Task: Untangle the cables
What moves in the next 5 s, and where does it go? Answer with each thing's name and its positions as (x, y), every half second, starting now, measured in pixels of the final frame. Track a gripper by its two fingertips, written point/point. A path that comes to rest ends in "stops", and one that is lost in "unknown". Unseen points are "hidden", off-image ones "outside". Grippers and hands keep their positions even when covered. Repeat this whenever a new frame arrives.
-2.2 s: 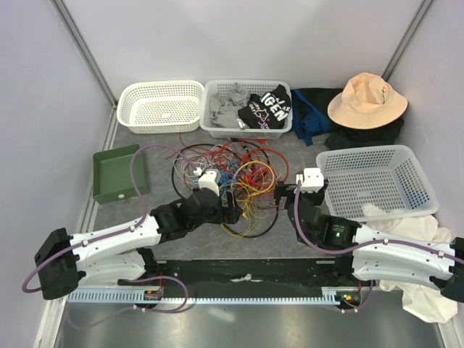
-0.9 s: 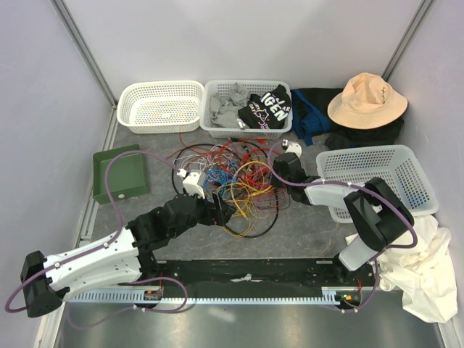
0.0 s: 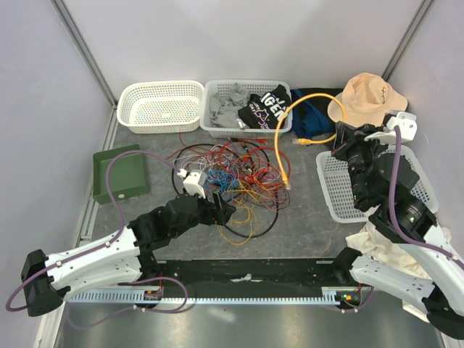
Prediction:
thick yellow network cable: (308, 127) (335, 137) (349, 156) (353, 183) (357, 187) stops
thin yellow wire: (245, 196) (245, 196) (245, 196) (245, 196) (245, 196) (244, 196) (239, 180) (235, 155) (246, 167) (311, 156) hidden
robot's left gripper: (215, 204)/(234, 207) (218, 207)/(237, 210) (223, 210)/(242, 212) (223, 212)/(241, 215) (221, 211)/(240, 213) (212, 210)/(231, 211) (207, 210)/(226, 210) (197, 185)/(216, 187) (204, 173)/(222, 177) (214, 175)/(234, 180) (215, 190)/(232, 194)
robot's right gripper: (341, 122)/(341, 122) (366, 137)/(366, 137) (382, 173)/(382, 173) (368, 171)/(381, 193) (294, 155)/(316, 162) (244, 194)/(265, 186) (253, 184)/(253, 184) (249, 159)/(249, 159) (258, 169)/(258, 169) (296, 158)/(296, 158) (371, 166)/(376, 171)

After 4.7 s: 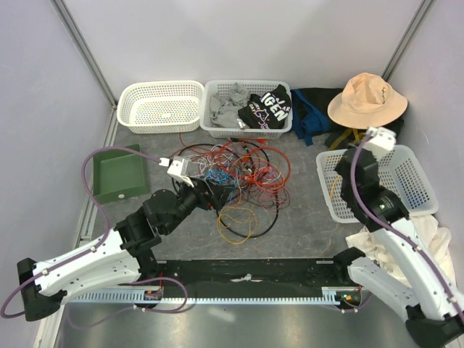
thin yellow wire: (351, 145) hidden (362, 194) stops
thin yellow wire: (237, 224) (237, 224) (237, 224) (237, 224) (237, 224) (237, 223) (238, 209) (247, 218) (238, 217) (243, 202) (242, 195)
thin yellow wire: (246, 171) (246, 171) (246, 171) (246, 171) (246, 171) (246, 170) (246, 158) (246, 161) (243, 155) (247, 150) (255, 147)
robot's left gripper: (215, 180)/(233, 184) (213, 191)/(229, 194) (213, 195)/(230, 198) (201, 198)/(218, 199) (198, 201)/(215, 202) (194, 202)/(212, 202) (197, 189)/(214, 192) (222, 180)/(235, 195) (235, 175)/(235, 175) (233, 132)/(233, 132) (238, 128)/(238, 128)
robot's right gripper: (350, 154)/(350, 154) (356, 162)/(374, 179) (260, 190)/(280, 188) (232, 224)/(251, 214) (229, 200)/(241, 196) (231, 194)/(231, 194) (246, 163)/(246, 163) (246, 167)/(246, 167) (240, 171)/(251, 165) (244, 186)/(263, 174) (244, 189)/(260, 175)

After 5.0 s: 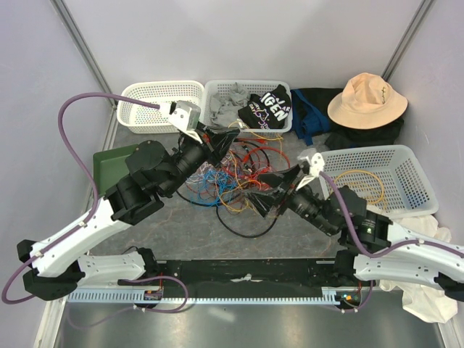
thin yellow wire: (242, 194) (243, 209) (261, 202) (299, 182) (343, 184) hidden hidden (352, 178) (357, 178) (359, 192) (352, 197)
thin yellow wire: (255, 147) (252, 144) (238, 129) (233, 132) (228, 148) (233, 161) (236, 169) stops
robot's left gripper: (238, 128)/(238, 128) (235, 112)/(235, 112) (207, 80)/(207, 80) (183, 88)/(183, 88) (160, 109)/(160, 109) (205, 139)/(205, 139) (204, 150)/(204, 150) (204, 151)/(204, 151) (204, 154)/(204, 154) stops
robot's right gripper: (242, 190)/(257, 175) (239, 195)/(239, 195) (264, 194)/(264, 194) (318, 144)/(318, 144) (387, 132)/(387, 132) (356, 150)/(356, 150) (326, 117)/(326, 117) (384, 128)/(384, 128) (402, 135)/(402, 135) (421, 120)/(421, 120) (381, 152)/(383, 154)

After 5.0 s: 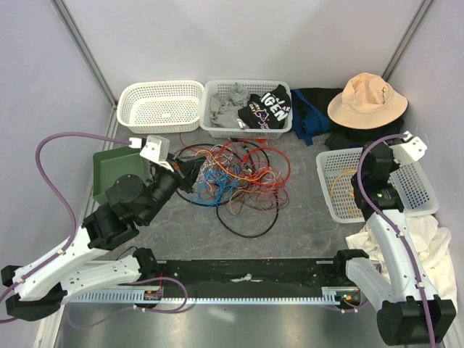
thin yellow wire: (235, 170) (244, 168) (247, 161) (249, 160) (274, 158) (321, 126) (364, 141) (361, 152) (349, 166) (347, 173) (347, 178)
robot's left gripper: (205, 156)/(205, 156) (221, 152)/(221, 152) (222, 139)/(222, 139) (220, 138)/(220, 138) (195, 137)/(223, 145) (188, 157)/(214, 163) (194, 171)/(217, 177) (198, 174)/(219, 181) (200, 177)/(221, 184) (203, 180)/(224, 187) (226, 181)/(248, 187)
robot's right gripper: (381, 152)/(383, 154) (337, 135)/(354, 147) (270, 170)/(288, 165) (264, 171)/(276, 168) (292, 137)/(292, 137) (372, 101)/(372, 101) (409, 133)/(409, 133) (415, 154)/(415, 154) (402, 161)/(402, 161) (378, 145)/(393, 167) (337, 142)/(353, 157)

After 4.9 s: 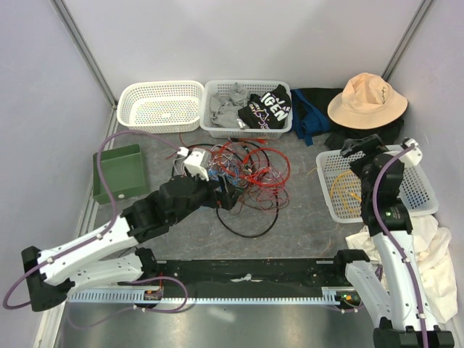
thin yellow wire: (347, 178) (347, 178) (347, 178) (347, 178) (347, 178) (347, 178) (349, 180) (353, 185) stops
robot's left gripper: (221, 182)/(243, 188) (257, 172)/(267, 173) (282, 168)/(299, 171) (307, 163)/(315, 169) (307, 169)/(313, 173) (308, 174)/(308, 174) (329, 157)/(329, 157) (328, 172)/(341, 181) (230, 142)/(250, 138) (220, 172)/(234, 169) (228, 181)/(241, 179)
robot's right gripper: (348, 141)/(365, 159) (303, 166)/(315, 170) (307, 166)/(321, 168) (307, 165)/(322, 166) (309, 163)/(324, 164) (313, 160)/(329, 162) (319, 155)/(335, 156) (323, 152)/(340, 154) (304, 160)/(320, 161) (290, 170)/(304, 172) (286, 174)/(300, 176)

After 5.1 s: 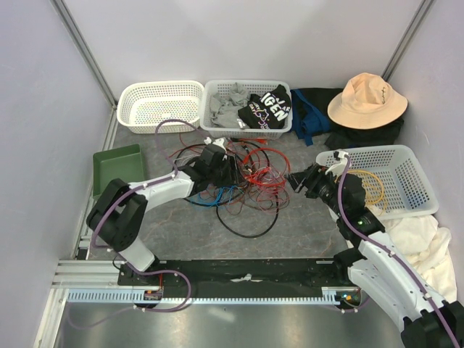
thin blue wire: (216, 187) (213, 180) (215, 102) (207, 102) (200, 105) (197, 108) (175, 86) (155, 96) (149, 123) (142, 150) (125, 163)
robot's left gripper: (231, 182)/(243, 180) (232, 157)/(232, 157) (199, 73)/(199, 73) (203, 76)/(203, 76) (202, 80)/(202, 80) (199, 86)/(199, 86) (178, 61)/(178, 61) (169, 35)/(169, 35) (189, 73)/(189, 73) (134, 124)/(134, 124) (117, 126)/(117, 126)
robot's right gripper: (286, 175)/(300, 177) (287, 175)/(300, 177) (272, 180)/(285, 179) (241, 184)/(255, 176) (211, 168)/(227, 158) (202, 148)/(208, 144) (245, 166)/(245, 166) (271, 193)/(271, 193) (271, 196)/(271, 196) (271, 196)/(271, 196) (267, 199)/(267, 199)

